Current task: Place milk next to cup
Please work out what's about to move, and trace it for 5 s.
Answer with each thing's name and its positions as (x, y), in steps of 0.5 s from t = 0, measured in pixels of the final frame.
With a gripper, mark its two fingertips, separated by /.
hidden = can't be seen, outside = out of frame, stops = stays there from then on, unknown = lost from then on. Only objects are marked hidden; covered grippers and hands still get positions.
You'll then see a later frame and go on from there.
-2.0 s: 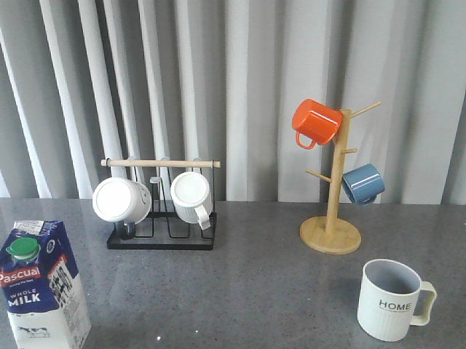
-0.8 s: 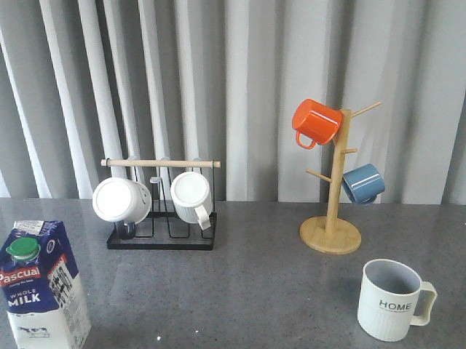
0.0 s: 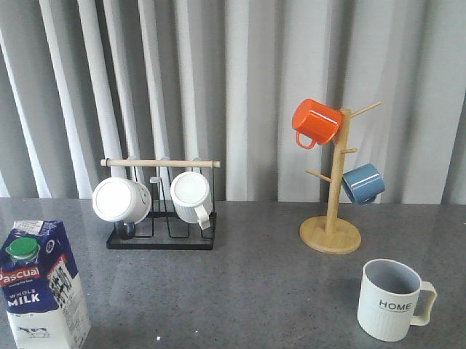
white HOME mug: (393, 300) (393, 300) (393, 300) (393, 300) (393, 300) (393, 300) (393, 300) (393, 300) (390, 295) (353, 295) (307, 296)
robot's right gripper: outside outside outside outside outside (461, 325)/outside (463, 326)/outside (452, 315)/outside (445, 304)/(447, 304) (342, 276)/(344, 276) (305, 297)/(307, 297)

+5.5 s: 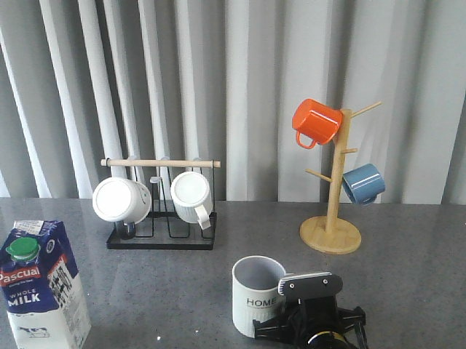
robot's left gripper: outside outside outside outside outside outside outside outside/(32, 241) outside/(53, 258) (20, 275)/(55, 272) (22, 270)/(51, 268)
robot's right gripper: (302, 299)/(309, 299) (296, 298)/(313, 295) (329, 292)/(348, 286) outside outside stops

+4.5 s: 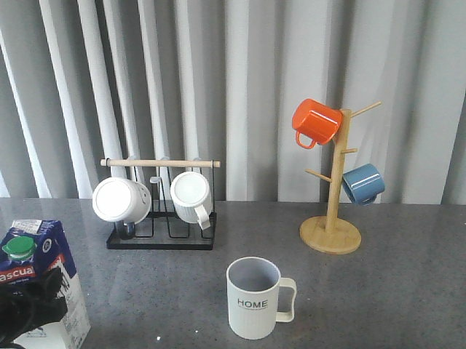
blue and white milk carton: (43, 289) (42, 286) (39, 258) (122, 238) (170, 253) (185, 265) (190, 269) stops
robot's left gripper: (20, 274)/(55, 272) (22, 270)/(51, 268) (7, 254)/(38, 246) (102, 211)/(135, 208) (157, 239)/(186, 236) (174, 253)/(201, 251) (179, 253)/(206, 251) (181, 254)/(209, 252) (172, 264)/(213, 261) (164, 234)/(216, 233) (121, 117)/(131, 115)

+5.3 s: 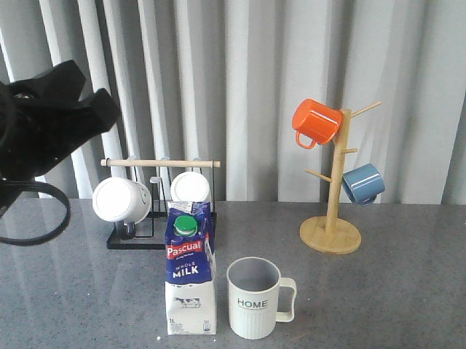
robot's left gripper: (61, 65)/(61, 65) (126, 97)/(126, 97) outside outside outside stops

